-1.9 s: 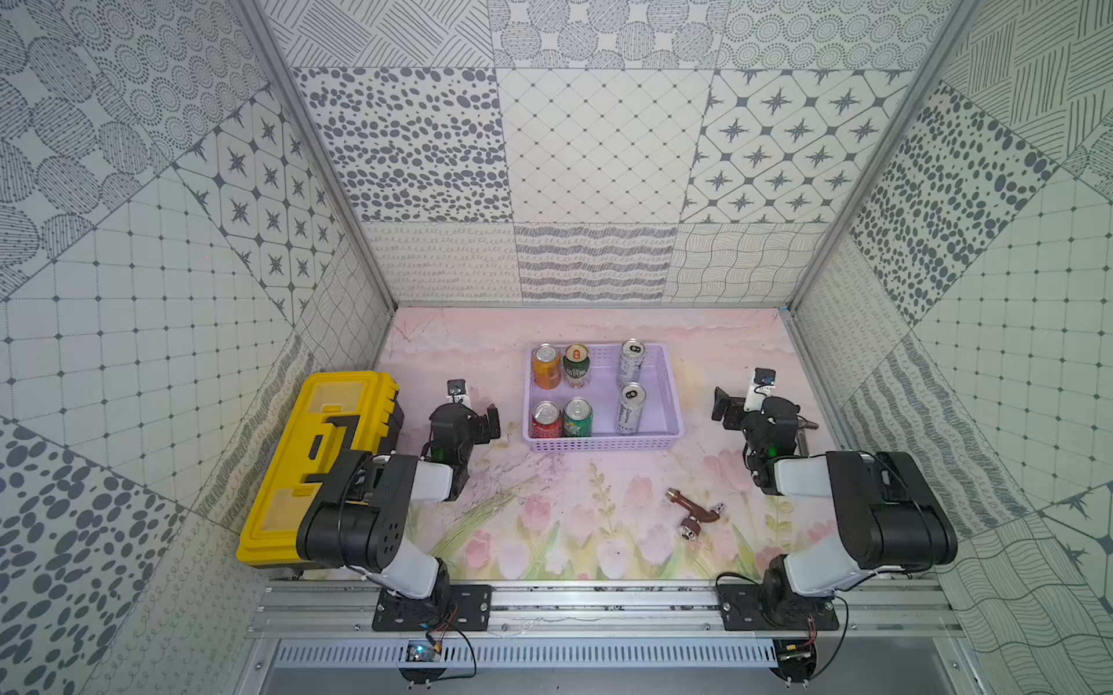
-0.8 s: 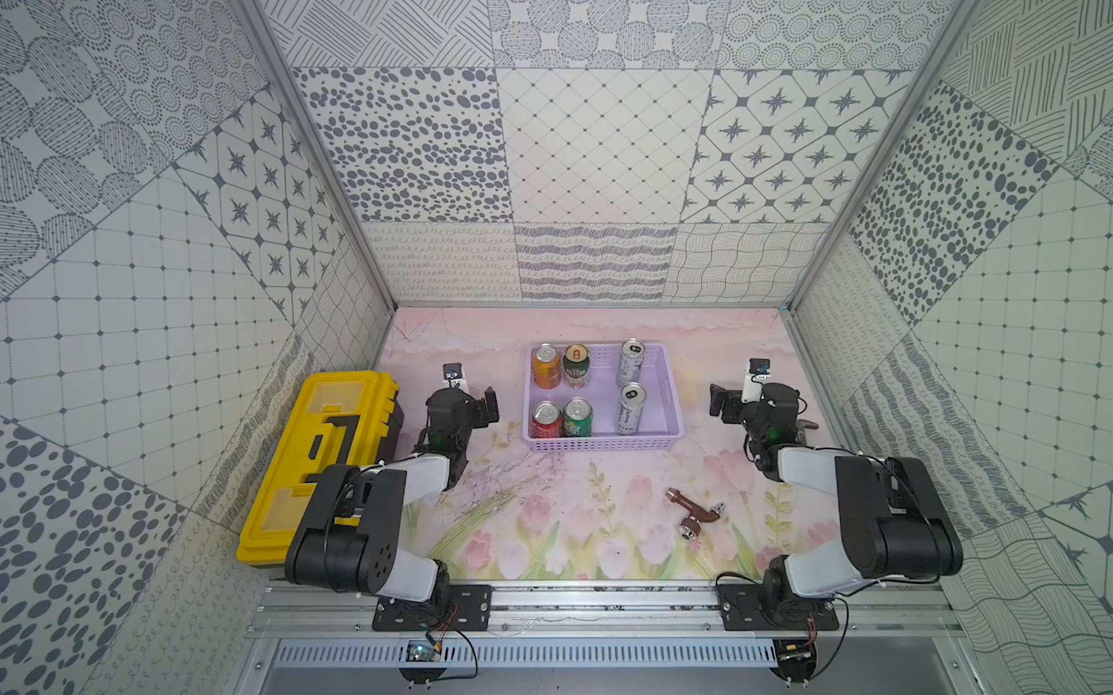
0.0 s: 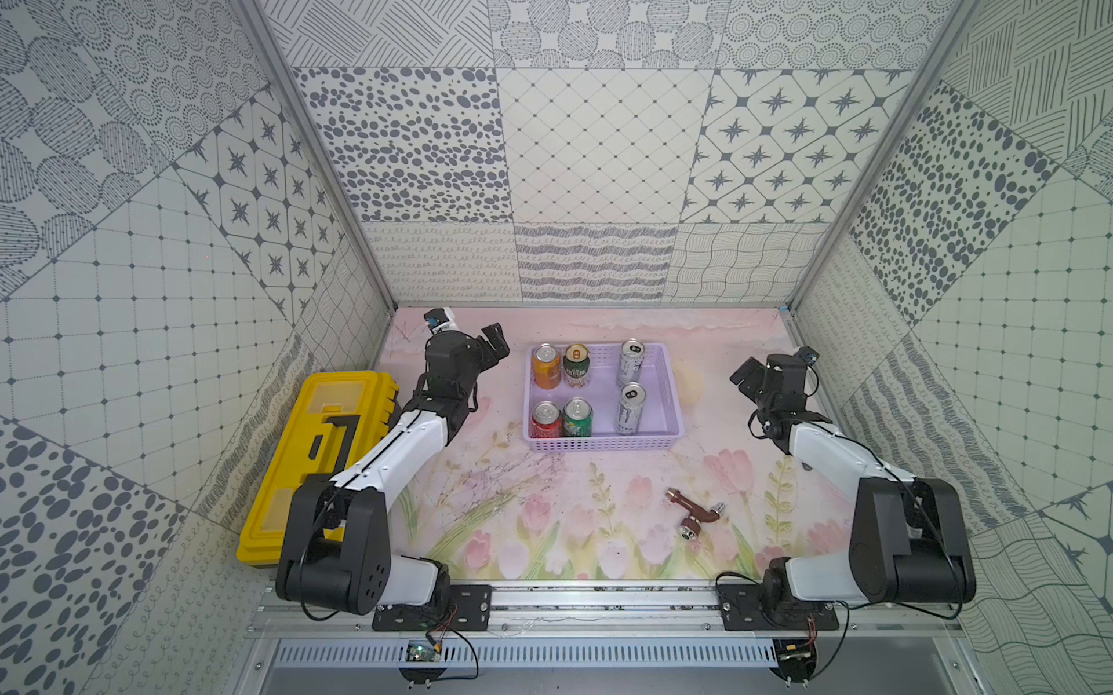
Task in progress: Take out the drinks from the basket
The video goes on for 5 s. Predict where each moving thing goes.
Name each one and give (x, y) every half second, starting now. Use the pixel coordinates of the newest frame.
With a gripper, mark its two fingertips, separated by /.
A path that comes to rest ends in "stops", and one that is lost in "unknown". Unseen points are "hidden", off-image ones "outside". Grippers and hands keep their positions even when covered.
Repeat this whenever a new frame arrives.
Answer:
purple plastic basket: (602, 396) (602, 396) (602, 396) (602, 396) (602, 396) (602, 396) (601, 400) (599, 416) (598, 427) stops
tall silver can: (630, 408) (630, 408) (630, 408) (630, 408) (630, 408) (630, 408) (628, 412) (628, 431) (627, 443) stops
tall silver can: (630, 361) (630, 361) (630, 361) (630, 361) (630, 361) (630, 361) (628, 365) (628, 382) (628, 392) stops
bright green soda can: (577, 419) (577, 419) (577, 419) (577, 419) (577, 419) (577, 419) (576, 422) (573, 442) (571, 455) stops
red soda can: (546, 420) (546, 420) (546, 420) (546, 420) (546, 420) (546, 420) (544, 424) (539, 444) (537, 457) stops
dark green can with gold top: (576, 365) (576, 365) (576, 365) (576, 365) (576, 365) (576, 365) (574, 368) (572, 385) (570, 395) stops
orange soda can: (546, 367) (546, 367) (546, 367) (546, 367) (546, 367) (546, 367) (545, 369) (542, 385) (540, 395) stops
left gripper: (454, 337)/(497, 323) (495, 323)/(520, 328) (511, 346)/(529, 360) (519, 365)/(529, 384) (526, 373)/(532, 389) (529, 379)/(532, 391) (530, 385)/(531, 396) (528, 405)/(528, 415) (527, 416)/(527, 426) (529, 389)/(535, 406) (533, 355)/(546, 382)
right gripper: (732, 377)/(760, 356) (695, 380)/(709, 356) (676, 386)/(685, 361) (666, 391)/(673, 370) (663, 393)/(667, 375) (663, 397)/(665, 383) (660, 403)/(662, 390) (660, 422)/(661, 410) (661, 434)/(661, 421) (659, 420)/(660, 398) (651, 405)/(652, 373)

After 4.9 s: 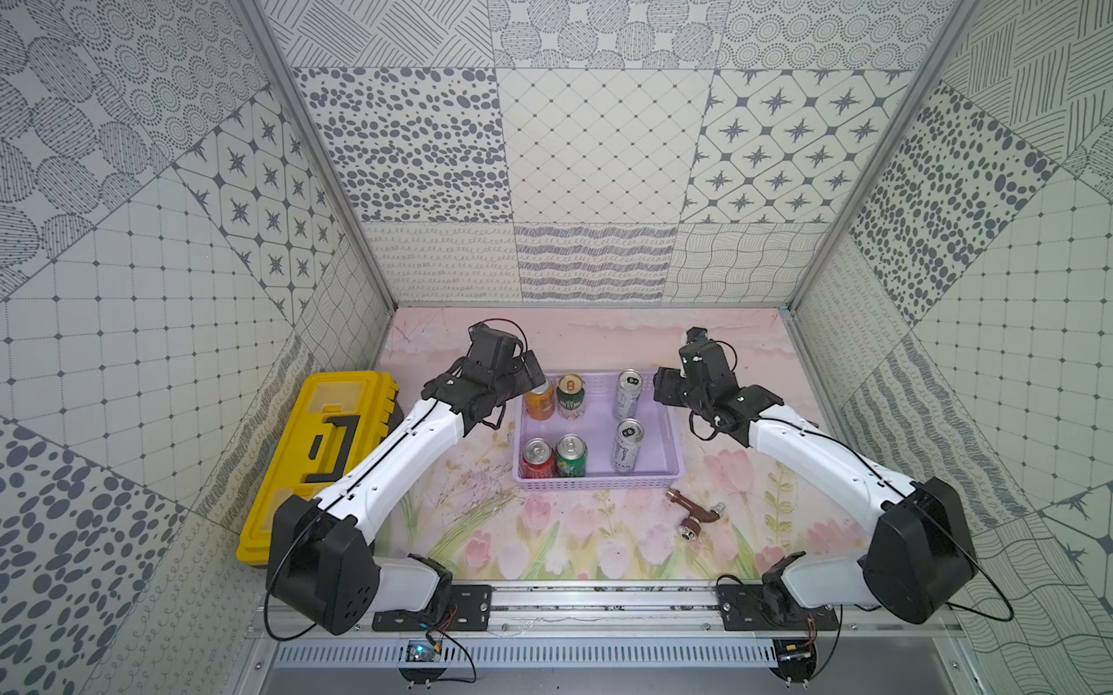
tall silver can: (626, 445) (626, 445) (626, 445) (626, 445) (626, 438) (628, 416) (656, 376) (683, 351) (690, 361) stops
left gripper: (532, 354)/(544, 381) (536, 357)/(550, 386) (537, 354)/(552, 383) (539, 354)/(554, 383) (540, 358)/(554, 386) (539, 359)/(553, 389) (540, 361)/(553, 392) (541, 364)/(554, 395) (544, 366)/(556, 396) (549, 368)/(560, 398) (563, 363)/(572, 392)
right gripper: (656, 400)/(659, 368) (636, 419)/(633, 388) (625, 441)/(619, 412) (622, 454)/(616, 426) (626, 449)/(621, 422) (634, 427)/(628, 402) (660, 385)/(657, 361) (681, 355)/(682, 332) (684, 360)/(686, 337) (682, 363)/(684, 339) (680, 353)/(684, 327)

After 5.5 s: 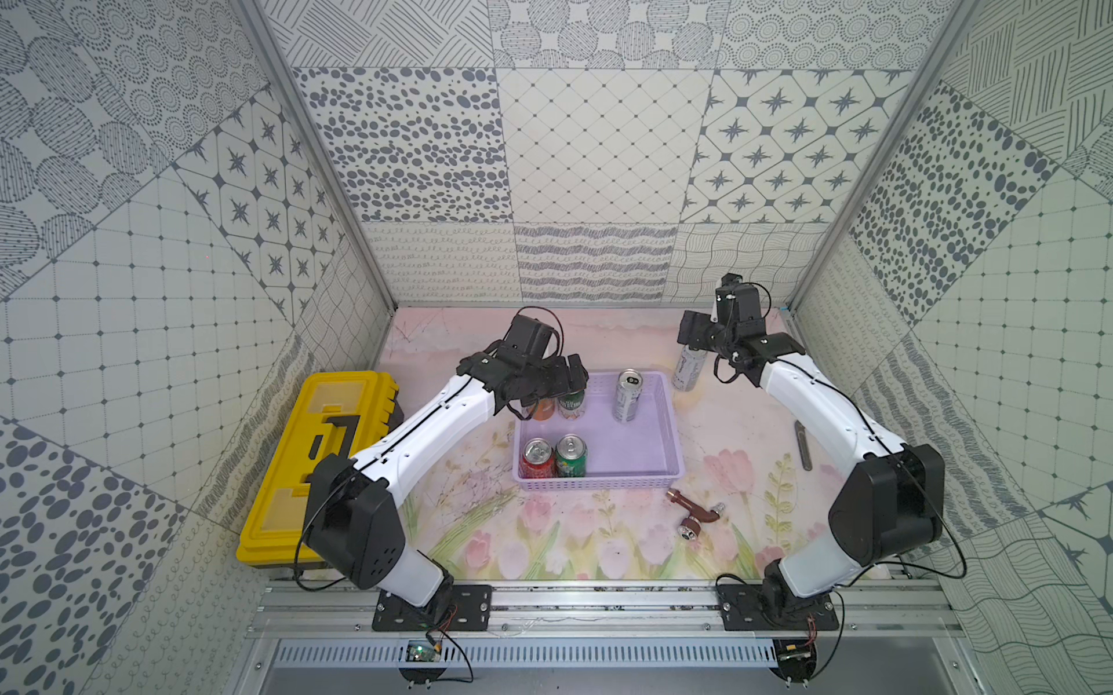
tall silver can: (628, 394) (628, 394) (628, 394) (626, 394) (624, 386) (560, 359) (515, 357) (500, 375) (501, 376) (501, 377) hidden
left gripper: (577, 356)/(586, 386) (628, 360)/(628, 392) (652, 365)/(645, 398) (639, 370)/(634, 398) (638, 358)/(633, 387) (571, 331)/(569, 357) (524, 328)/(525, 351) (509, 345)/(512, 366) (513, 341)/(519, 366) (517, 332)/(526, 360) (529, 334)/(542, 364)
right gripper: (678, 342)/(685, 313) (684, 357)/(694, 328) (690, 362)/(700, 332) (694, 360)/(704, 330) (696, 358)/(706, 328) (697, 357)/(707, 327) (697, 356)/(708, 327) (697, 356)/(708, 327) (696, 357)/(707, 328) (694, 359)/(704, 329) (650, 393)/(646, 366)

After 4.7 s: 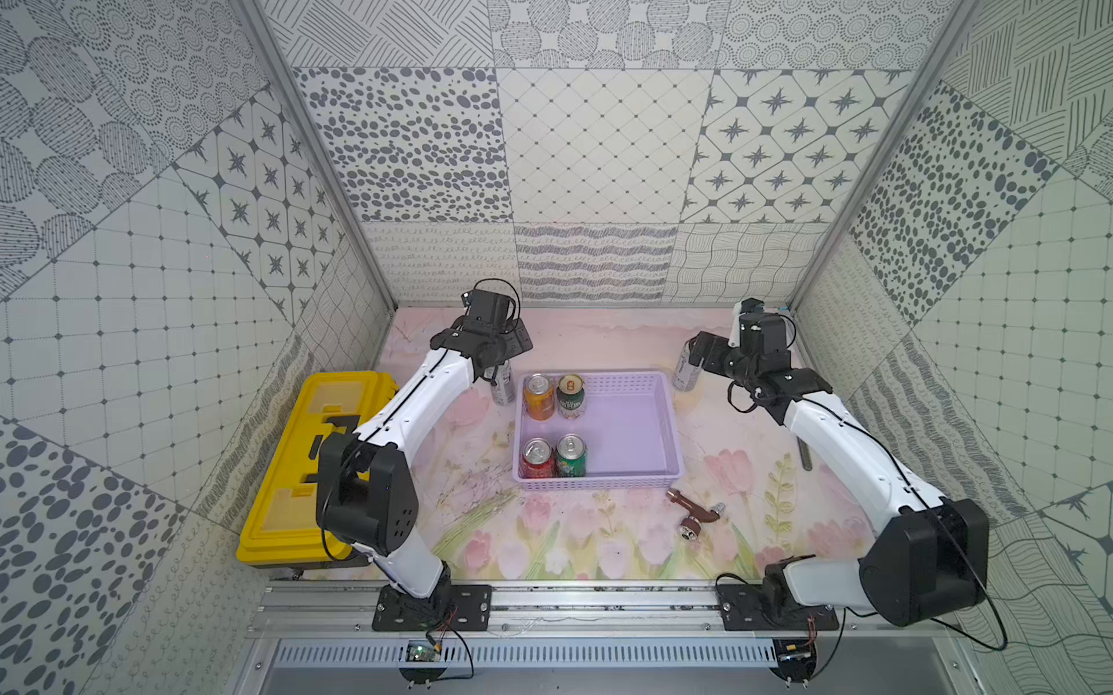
bright green soda can: (570, 457) (570, 457) (570, 457) (570, 457) (573, 456) (578, 454) (627, 395) (684, 401) (696, 406) stops
left gripper: (518, 320)/(530, 349) (539, 346)/(551, 377) (529, 367)/(543, 400) (528, 371)/(542, 404) (529, 372)/(543, 405) (530, 373)/(543, 406) (530, 374)/(544, 407) stops
right gripper: (689, 361)/(699, 332) (616, 420)/(600, 396) (581, 471)/(563, 447) (571, 471)/(556, 445) (572, 468)/(560, 445) (580, 464)/(568, 442) (632, 411)/(618, 389) (675, 412)/(673, 387) (682, 414)/(683, 386) (681, 414)/(683, 385) (678, 403)/(686, 373)

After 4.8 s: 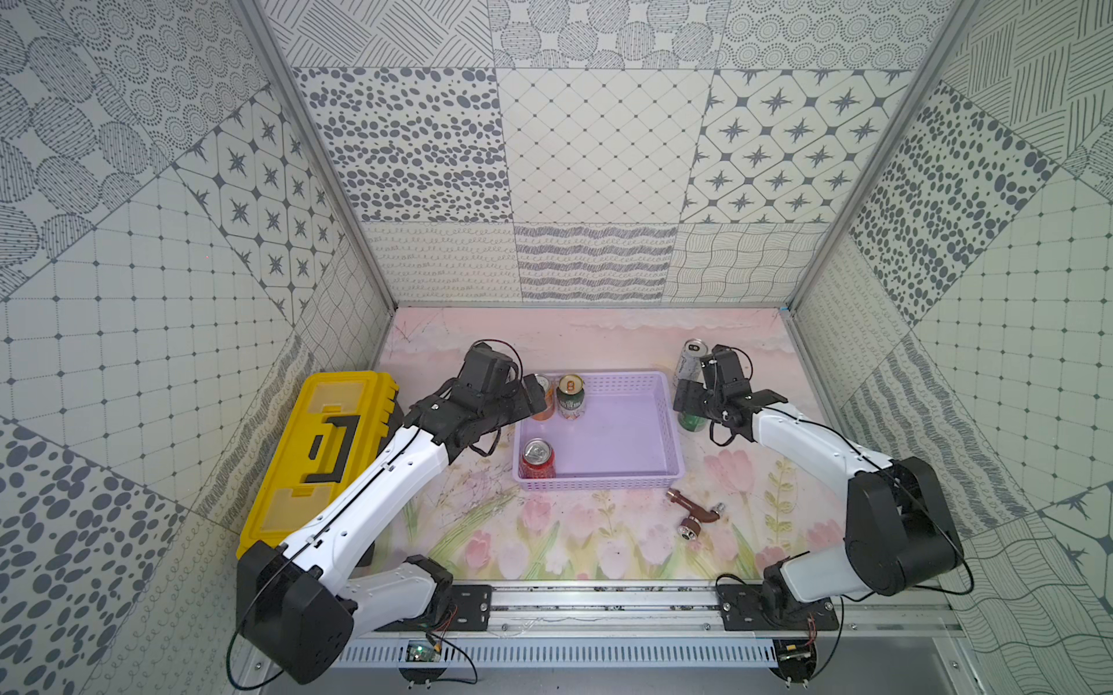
red soda can: (537, 459) (537, 459) (537, 459) (538, 459) (541, 456) (544, 434) hidden (494, 415) (496, 419) stops
left gripper: (534, 375)/(546, 408) (546, 386)/(554, 421) (556, 416)/(558, 452) (560, 435)/(560, 469) (555, 437)/(553, 466) (555, 417)/(553, 447) (518, 406)/(520, 435) (503, 398)/(506, 424) (507, 399)/(510, 422) (511, 396)/(516, 421) (513, 379)/(525, 408)

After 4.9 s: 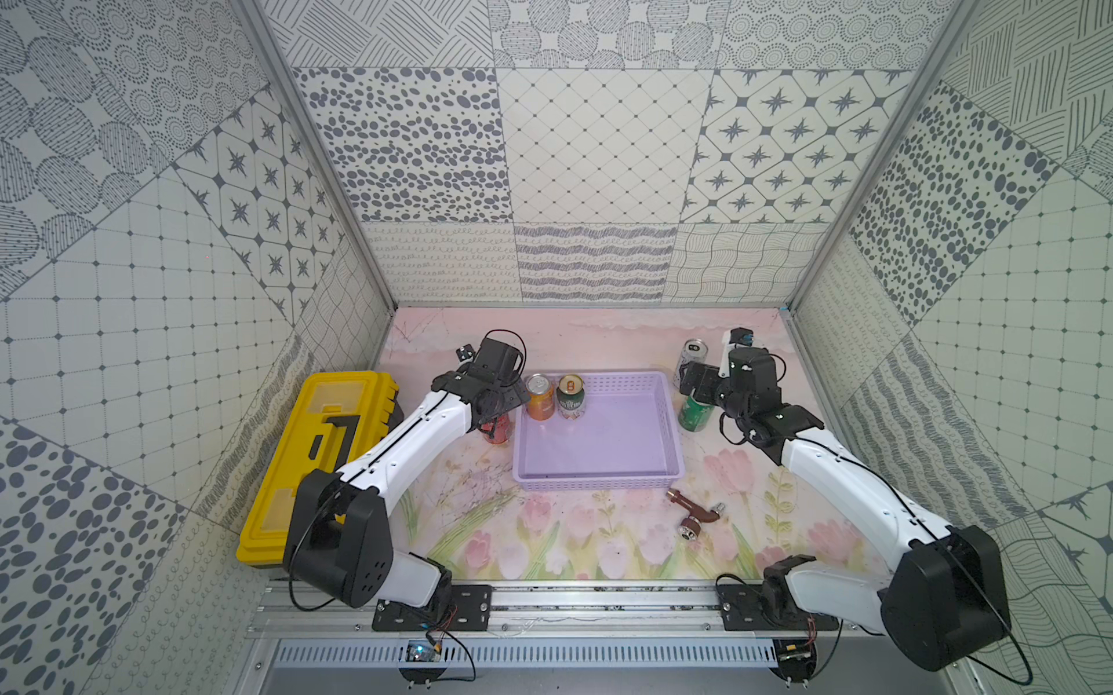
dark green can with gold top: (570, 396) (570, 396) (570, 396) (570, 396) (570, 396) (588, 393) (649, 413) (697, 437) (709, 449) stops
right gripper: (680, 393)/(689, 361) (623, 403)/(619, 373) (574, 403)/(565, 374) (565, 405)/(560, 375) (565, 405)/(560, 379) (586, 407)/(578, 383) (646, 433)/(638, 407) (689, 454)/(686, 427) (698, 461)/(700, 433) (689, 461)/(693, 431) (682, 439)/(688, 406)

